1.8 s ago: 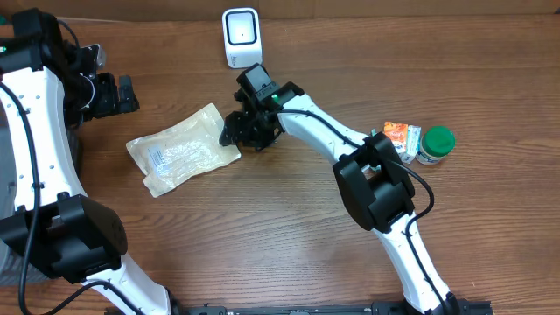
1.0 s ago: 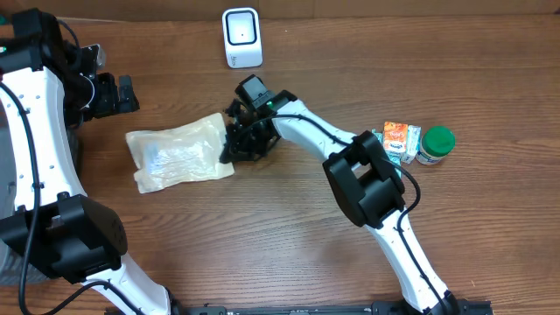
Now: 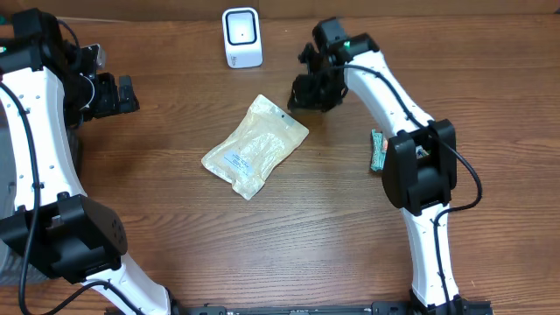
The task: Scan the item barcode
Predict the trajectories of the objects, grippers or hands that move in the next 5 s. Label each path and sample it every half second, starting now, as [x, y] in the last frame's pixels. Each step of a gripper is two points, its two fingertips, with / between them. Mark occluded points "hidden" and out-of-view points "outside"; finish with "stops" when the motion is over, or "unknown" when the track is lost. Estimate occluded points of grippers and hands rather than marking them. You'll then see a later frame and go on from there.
beige and brown snack pouch: [256, 146] [256, 146] [256, 146] [256, 146] [256, 146] [254, 147] [252, 148] [265, 148] [300, 148] [319, 151] [315, 156]
robot's left gripper: [95, 116]/[139, 106] [96, 101]/[139, 91] [163, 88]/[164, 87] [228, 99]/[228, 99] [245, 115]/[245, 115] [247, 126]/[247, 126] [247, 134]/[247, 134] [243, 132]/[243, 132] [189, 78]/[189, 78] [186, 78]/[186, 78] [193, 77]/[193, 77]
robot's right gripper: [290, 106]/[305, 106] [316, 64]/[333, 67] [340, 82]/[368, 85] [298, 129]/[319, 138] [291, 152]/[302, 161] [279, 156]/[289, 165] [264, 150]/[273, 157] [266, 154]/[266, 154] [287, 135]/[287, 135] [300, 151]/[302, 150] [269, 143]/[293, 136]

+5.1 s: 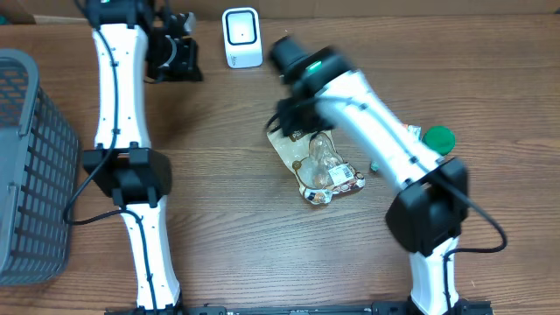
beige and brown snack pouch: [314, 157] [314, 157] [309, 162] [245, 186] [245, 186] [245, 186] [245, 186] [246, 184] [247, 183] [248, 182] [245, 166]
robot's left gripper: [205, 78]/[205, 78] [290, 116]/[290, 116] [270, 122]/[270, 122] [217, 114]/[217, 114] [212, 106]/[213, 105] [206, 133]/[206, 133] [230, 198]/[234, 197] [208, 192]/[226, 189] [229, 198]/[230, 198] [217, 182]/[217, 182] [198, 128]/[218, 133]
robot's right gripper: [291, 131]/[317, 126] [343, 129]/[367, 132] [316, 159]/[328, 160] [256, 178]/[274, 180] [267, 152]/[290, 152] [277, 154]/[300, 153] [281, 148]/[306, 147] [281, 148]/[307, 147] [281, 147]/[306, 147] [281, 148]/[307, 147] [274, 141]/[299, 140]

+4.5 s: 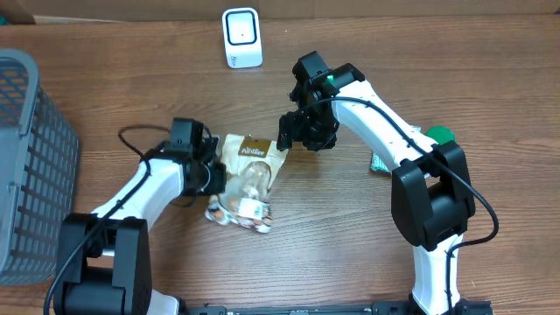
beige and brown snack pouch: [248, 182] [245, 166] [242, 149] [239, 140] [239, 138] [238, 135] [238, 134] [234, 147] [226, 171] [221, 174] [221, 174]
robot's left gripper: [217, 182]/[217, 182] [198, 128]/[218, 133] [250, 172]/[266, 177] [235, 186]/[248, 190] [182, 177]/[199, 176] [218, 114]/[238, 115] [245, 114]/[264, 117] [251, 126]/[268, 130] [245, 167]/[262, 171] [229, 143]/[240, 144] [201, 164]/[202, 164]
robot's right gripper: [281, 148]/[307, 147] [274, 141]/[299, 140] [297, 128]/[322, 131] [297, 128]/[322, 131] [288, 127]/[314, 126] [328, 122]/[355, 125] [329, 125]/[357, 128] [329, 125]/[357, 128] [329, 125]/[357, 128] [319, 127]/[346, 130] [280, 136]/[307, 137]

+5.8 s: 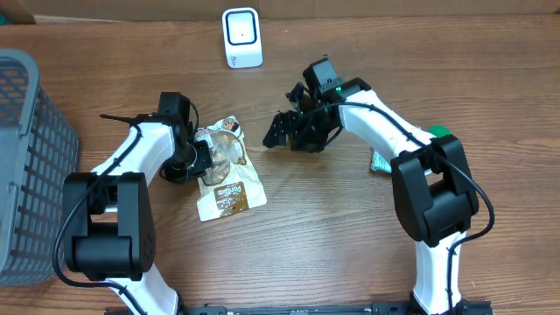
beige and brown snack pouch: [227, 169] [226, 169] [228, 168] [238, 164] [280, 108] hidden hidden [280, 9] [267, 17] [261, 17] [272, 17]
robot's left gripper: [202, 174]/[202, 174] [202, 174]/[202, 174] [202, 174]/[202, 174] [194, 168]/[195, 168] [157, 115]/[161, 114] [102, 126]/[143, 112] [92, 127]/[136, 113] stops
robot's right gripper: [267, 143]/[290, 147] [242, 162]/[262, 168] [223, 176]/[230, 179] [242, 169]/[244, 170] [286, 109]/[287, 109] [297, 114]/[299, 114] [312, 23]/[316, 22] [285, 1]/outside [281, 26]/[283, 24] [277, 24]/[279, 21] [275, 34]/[277, 32]

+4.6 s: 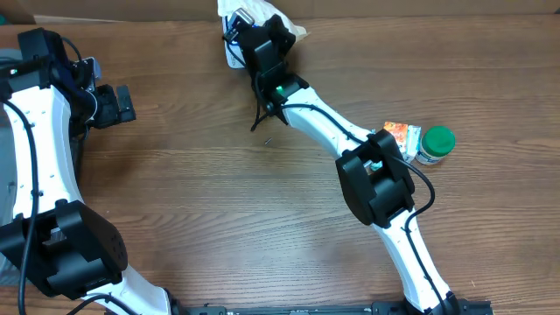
beige and brown snack pouch: [260, 17] [274, 17] [317, 48] [377, 112] [384, 140] [368, 147] [355, 147] stops
robot's right gripper: [275, 25]/[276, 23] [276, 29]/[278, 27] [320, 46]/[325, 45] [376, 121]/[380, 121] [383, 144]/[389, 145] [381, 149]/[402, 149] [389, 120]/[418, 121] [354, 105]/[381, 109] [359, 116]/[406, 117] [426, 144]/[485, 154] [453, 162]/[516, 175]

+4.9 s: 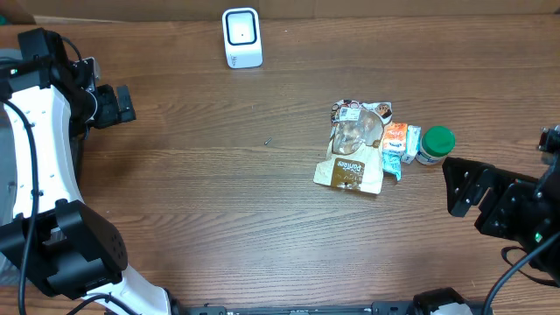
robot's left gripper: [91, 127]/[135, 114] [91, 127]/[135, 114] [91, 127]/[134, 114] [91, 127]/[134, 114] [91, 127]/[134, 114] [91, 127]/[134, 114] [91, 127]/[134, 114] [91, 126]/[135, 113] [126, 96]/[178, 96] [164, 100]/[215, 112] [161, 150]/[211, 161]
robot's right gripper: [451, 163]/[513, 176] [456, 124]/[519, 139] [423, 136]/[477, 137] [395, 173]/[440, 168] [388, 179]/[431, 174] stops

